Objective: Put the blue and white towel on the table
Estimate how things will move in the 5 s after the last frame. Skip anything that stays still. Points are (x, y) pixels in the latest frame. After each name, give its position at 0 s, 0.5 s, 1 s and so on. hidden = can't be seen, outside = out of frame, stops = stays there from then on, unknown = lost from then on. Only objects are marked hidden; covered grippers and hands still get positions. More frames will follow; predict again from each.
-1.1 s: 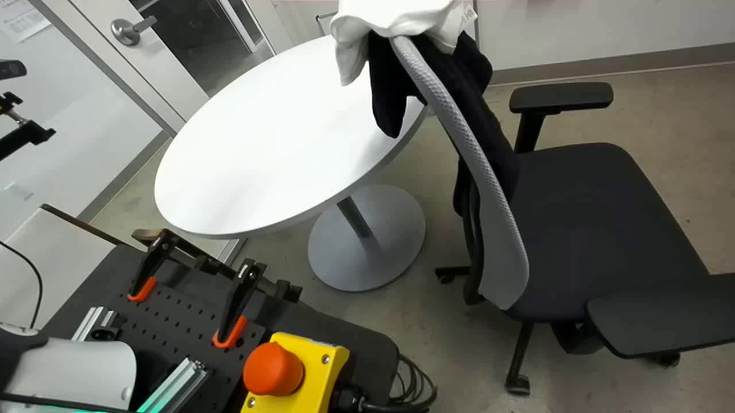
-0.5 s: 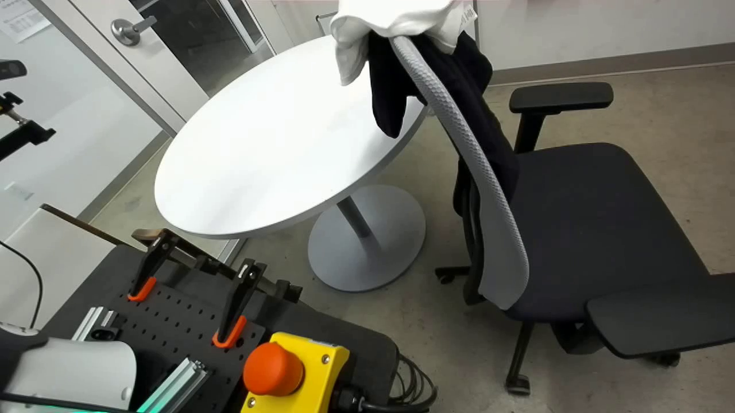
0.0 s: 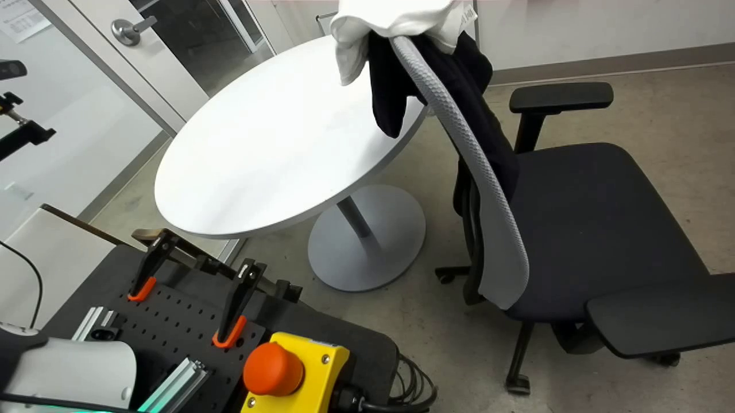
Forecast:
white towel with blue stripes: (397, 23) (397, 23) (397, 23) (397, 23) (397, 23) (397, 23) (397, 23) (394, 17) (371, 5) (310, 2) (227, 8)

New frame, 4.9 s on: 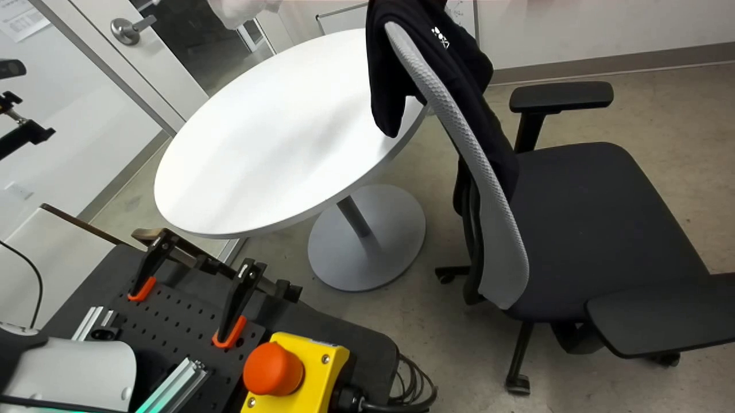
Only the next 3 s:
white towel with blue stripes: (239, 2) (194, 25) (168, 46) (241, 146) (270, 183) (273, 188) (273, 188)

